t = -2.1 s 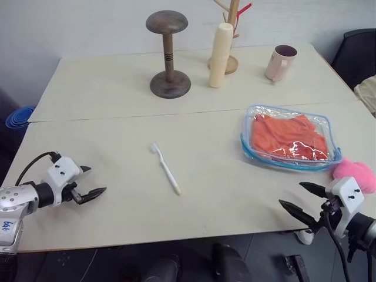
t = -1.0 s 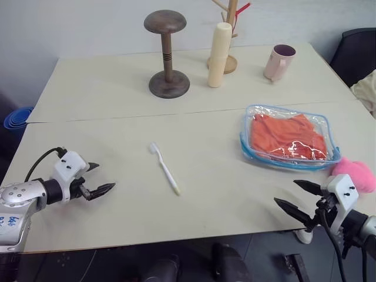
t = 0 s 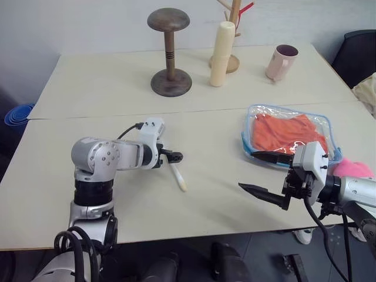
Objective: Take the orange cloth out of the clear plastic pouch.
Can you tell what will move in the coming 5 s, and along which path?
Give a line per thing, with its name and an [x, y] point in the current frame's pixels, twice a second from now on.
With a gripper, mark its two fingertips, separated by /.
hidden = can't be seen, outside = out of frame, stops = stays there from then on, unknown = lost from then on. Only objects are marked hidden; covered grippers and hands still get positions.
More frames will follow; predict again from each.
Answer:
white toothbrush: [173, 166] [173, 163] [126, 169] [69, 176] [30, 184] [27, 186] hidden hidden [21, 193] [25, 190] [32, 184]
clear plastic pouch with blue trim: [291, 137] [290, 137] [287, 136] [285, 135] [281, 134] [277, 132] [276, 131] [245, 135] [183, 137] [187, 137] [193, 136]
orange cloth: [288, 137] [287, 137] [284, 136] [283, 135] [279, 134] [275, 131] [274, 130] [244, 136] [184, 138] [187, 137] [192, 136]
pink plush heart keychain: [354, 175] [353, 175] [351, 173] [350, 172] [346, 170] [342, 167] [340, 166] [335, 164] [276, 153] [277, 154] [283, 156]
left gripper: [173, 153]/[183, 157] [173, 155]/[176, 159] [127, 159]/[133, 164] [70, 164]/[81, 169] [39, 157]/[51, 163] [148, 149]/[144, 184] [179, 157]/[172, 192] [173, 151]/[169, 185] [160, 153]/[157, 190] [162, 155]/[159, 191] [166, 152]/[162, 188]
right gripper: [250, 154]/[238, 183] [248, 150]/[234, 179] [238, 148]/[226, 179] [226, 147]/[217, 179] [236, 145]/[227, 176] [297, 149]/[276, 170] [283, 153]/[278, 162] [258, 157]/[257, 160] [197, 159]/[196, 162] [236, 146]/[229, 156] [308, 142]/[293, 155]

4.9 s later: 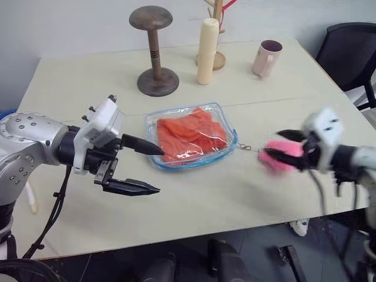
clear plastic pouch with blue trim: [191, 136] [192, 136] [191, 136] [191, 140] [191, 139] [189, 139] [189, 138] [188, 136] [196, 137] [200, 143] [203, 144]
orange cloth: [190, 136] [191, 136] [190, 136] [190, 140] [190, 139] [189, 138] [188, 138] [187, 136] [194, 138] [199, 144] [202, 145]
pink plush heart keychain: [281, 156] [273, 158] [260, 159] [213, 188] [213, 190] [221, 191] [225, 191] [214, 186] [163, 174] [120, 166] [129, 170]
left gripper: [165, 154]/[160, 190] [169, 150]/[164, 186] [172, 147]/[167, 184] [175, 148]/[171, 183] [192, 159]/[190, 191] [215, 174]/[212, 201] [219, 182]/[217, 204] [201, 184]/[202, 189] [151, 175]/[151, 179] [108, 164]/[108, 171] [131, 147]/[131, 165]
right gripper: [276, 133]/[263, 149] [292, 153]/[283, 161] [273, 166]/[271, 169] [228, 185]/[225, 192] [227, 172]/[224, 197] [237, 154]/[236, 181] [228, 148]/[230, 167] [222, 154]/[224, 158] [231, 157]/[233, 160] [241, 158]/[242, 163] [243, 155]/[239, 171]

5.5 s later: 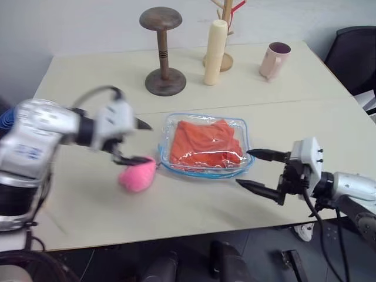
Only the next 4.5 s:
clear plastic pouch with blue trim: [206, 146] [207, 145] [211, 147] [216, 146] [219, 145] [219, 144] [215, 141] [206, 134] [218, 150] [221, 152]
orange cloth: [205, 145] [206, 145] [208, 145] [213, 145] [214, 145] [214, 142] [228, 157] [261, 194] [305, 159] [315, 149]
pink plush heart keychain: [138, 175] [138, 175] [142, 174] [146, 175] [148, 178] [154, 178] [159, 176] [162, 173] [159, 185] [157, 189]
left gripper: [153, 129]/[153, 160] [178, 158]/[177, 167] [188, 155]/[188, 159] [197, 154]/[198, 157] [202, 150]/[203, 154] [208, 145]/[209, 148] [206, 141]/[207, 144] [192, 147]/[194, 150] [197, 165]/[198, 169] [187, 153]/[194, 172]
right gripper: [246, 152]/[236, 180] [238, 159]/[227, 187] [238, 161]/[226, 190] [227, 164]/[223, 178] [224, 150]/[218, 168] [216, 142]/[210, 154] [229, 162]/[227, 165] [265, 197]/[264, 199] [306, 165]/[305, 168] [337, 160]/[317, 175]

